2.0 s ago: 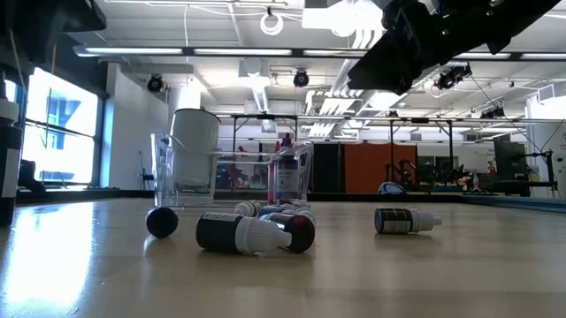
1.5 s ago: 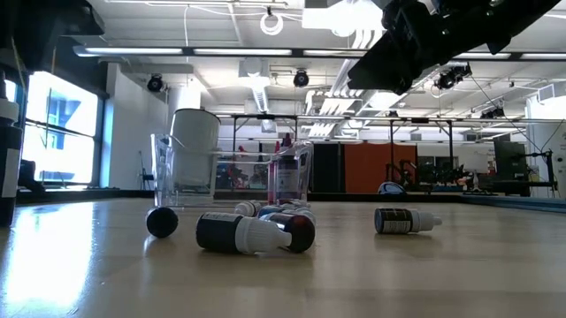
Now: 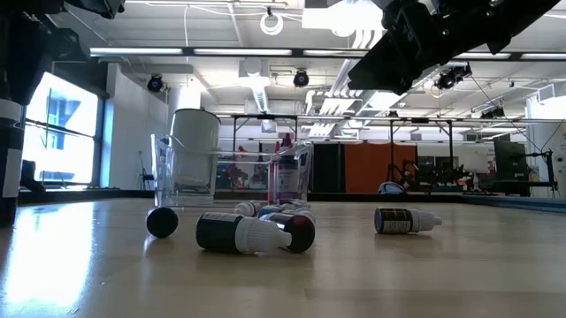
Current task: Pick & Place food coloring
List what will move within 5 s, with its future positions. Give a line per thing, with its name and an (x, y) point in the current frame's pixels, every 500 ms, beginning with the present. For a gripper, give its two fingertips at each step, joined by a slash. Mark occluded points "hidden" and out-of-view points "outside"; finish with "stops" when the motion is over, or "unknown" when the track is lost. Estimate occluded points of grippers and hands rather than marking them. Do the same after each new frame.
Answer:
large black bottle: (3, 157) (3, 157) (8, 157) (18, 156) (43, 154) (149, 135) (238, 121) (253, 164) (259, 174) (262, 174) (264, 175)
robot's left gripper: (25, 104)/outside (27, 101)/outside (12, 136)/outside (27, 137)/(3, 129) (30, 131)/(15, 124) (156, 102)/(155, 97) (224, 107)/(228, 104) (245, 153)/(249, 152) (249, 163)/(255, 162) (252, 142)/(259, 142) (220, 75)/(226, 72)
robot's right gripper: (347, 77)/(347, 86) (347, 78)/(347, 86) (348, 79)/(347, 87) (348, 79)/(347, 87) (348, 79)/(347, 87) (347, 82)/(348, 89) (347, 82)/(348, 89) (347, 81)/(348, 88) (347, 81)/(348, 88) (347, 81)/(348, 88) (354, 99)/(347, 109)

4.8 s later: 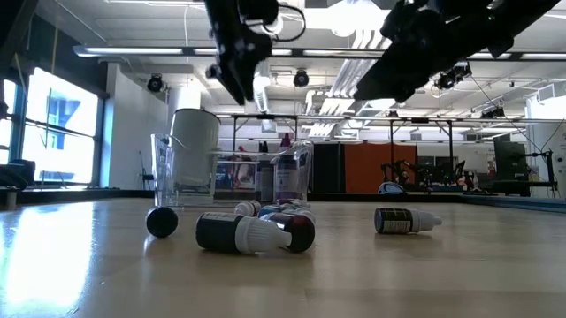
small black-labelled dropper bottle: (406, 221) (406, 221) (406, 221) (368, 189) (331, 156) (305, 171) (279, 186) (258, 198) stops
small dark dropper bottle: (162, 222) (162, 222) (162, 222) (162, 222) (162, 222) (162, 222) (162, 222) (162, 222) (161, 222) (165, 220) (184, 202)
robot's left gripper: (245, 105)/(251, 102) (191, 43)/(196, 42) (184, 68)/(188, 63) (177, 59)/(180, 53) (177, 60)/(180, 53) (179, 58)/(182, 51) (181, 61)/(184, 55) (190, 113)/(191, 107) (190, 178)/(169, 173) (168, 231)/(139, 232) (174, 229)/(167, 229)
robot's right gripper: (356, 89)/(353, 97) (349, 109)/(334, 115) (390, 143)/(367, 148) (395, 231)/(376, 226) (323, 162)/(321, 160) (244, 129)/(246, 127) (239, 173)/(241, 169) (266, 88)/(267, 86) (331, 6)/(331, 11) (357, 45)/(351, 55) (373, 110)/(365, 114)

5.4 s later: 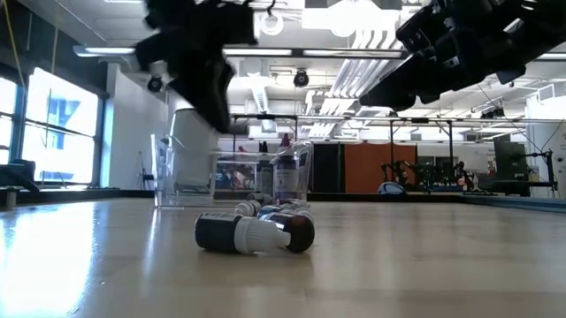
small black-labelled dropper bottle: (258, 198) (258, 198) (258, 198) (258, 198) (258, 198) (256, 198) (252, 198) (248, 198) stops
small dark dropper bottle: (232, 128) (225, 159) (218, 191) (217, 197) (217, 197) (216, 197) (213, 197) (210, 198) stops
small red dropper bottle: (294, 206) (294, 206) (294, 206) (294, 206) (292, 206) (284, 194) (265, 164) (246, 134) (241, 148) (250, 196) (250, 196)
clear plastic bin: (232, 173) (232, 173) (232, 173) (231, 173) (230, 173) (229, 173) (225, 173) (222, 173) stops
robot's left gripper: (231, 134)/(228, 135) (229, 140)/(230, 140) (213, 181)/(215, 181) (216, 147)/(220, 145) (219, 63)/(222, 56) (182, 31)/(186, 25) (140, 54)/(147, 50) (135, 89)/(143, 86) (136, 89)/(144, 86) (137, 89)/(146, 85) (174, 112)/(188, 101)
robot's right gripper: (366, 96)/(359, 101) (357, 100)/(353, 102) (343, 91)/(342, 92) (334, 100)/(329, 103) (292, 194)/(289, 192) (297, 215)/(294, 212) (280, 187)/(279, 187) (237, 81)/(239, 81) (242, 134)/(245, 132) (258, 78)/(260, 75) (326, 71)/(325, 75)

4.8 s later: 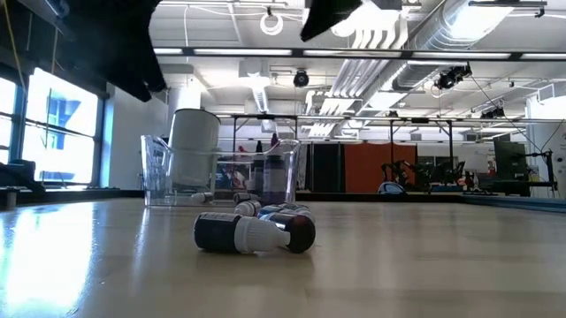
small white-capped dropper bottle: (248, 209) (248, 209) (247, 209) (248, 209) (252, 209) (254, 207) (255, 207) (259, 208) (265, 209) (270, 208) (273, 208)
robot's left gripper: (153, 96)/(164, 87) (220, 164)/(237, 155) (228, 210)/(246, 207) (233, 212)/(245, 214) (240, 213)/(241, 214) (248, 213)/(248, 213) (245, 216)/(245, 216) (243, 220)/(248, 219) (256, 206)/(267, 205) (274, 194)/(284, 191) (269, 208)/(281, 207)
robot's right gripper: (302, 39)/(303, 41) (341, 129)/(338, 131) (339, 131)/(336, 133) (337, 128)/(334, 131) (337, 129)/(334, 131) (334, 163)/(330, 164) (327, 201)/(322, 202) (322, 191)/(316, 194) (317, 185)/(311, 189) (315, 207)/(309, 209) (292, 208)/(287, 210)

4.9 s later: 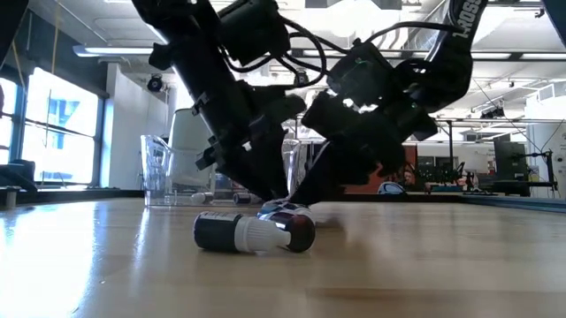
small dark dropper bottle: (208, 198) (208, 198) (208, 198) (208, 198) (208, 198) (206, 198) (201, 198) (197, 198) stops
small white-capped dropper bottle: (272, 208) (273, 208) (267, 196) (252, 189) (230, 183) (217, 182) (217, 188) (217, 194) stops
small blue-labelled dropper bottle: (278, 215) (278, 215) (278, 215) (278, 215) (278, 215) (276, 215) (271, 214) (266, 214) stops
robot's left gripper: (273, 199)/(285, 196) (271, 213)/(280, 213) (272, 214)/(274, 214) (245, 129)/(247, 129) (205, 138)/(206, 139) (205, 173)/(208, 175) (204, 128)/(209, 128) (174, 47)/(180, 45) (120, 95)/(130, 92) (130, 97)/(140, 93) (132, 96)/(141, 93)
robot's right gripper: (291, 205)/(286, 207) (294, 210)/(289, 212) (320, 158)/(313, 163) (334, 135)/(328, 140) (315, 146)/(312, 149) (291, 194)/(285, 191) (284, 210)/(277, 207) (274, 198)/(269, 197) (265, 182)/(260, 180) (254, 190)/(252, 186) (307, 193)/(302, 188)

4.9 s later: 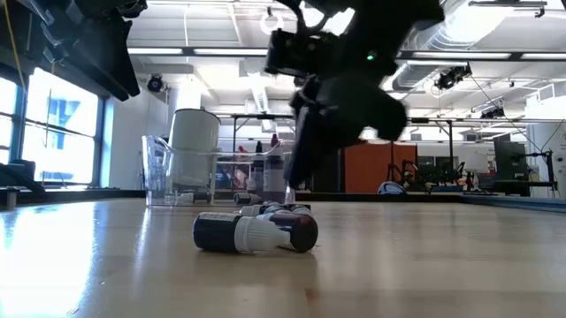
small dark dropper bottle: (292, 210) (290, 210) (289, 210) (288, 210) (277, 203) (224, 139) (229, 143) (239, 187) (241, 196) stops
robot's right gripper: (290, 184)/(287, 178) (304, 208)/(299, 203) (290, 192)/(286, 188) (281, 218)/(278, 215) (275, 214)/(273, 212) (213, 115)/(213, 114) (228, 149)/(230, 147) (227, 146)/(230, 142) (241, 112)/(236, 113) (265, 207)/(258, 201) (270, 214)/(264, 210)

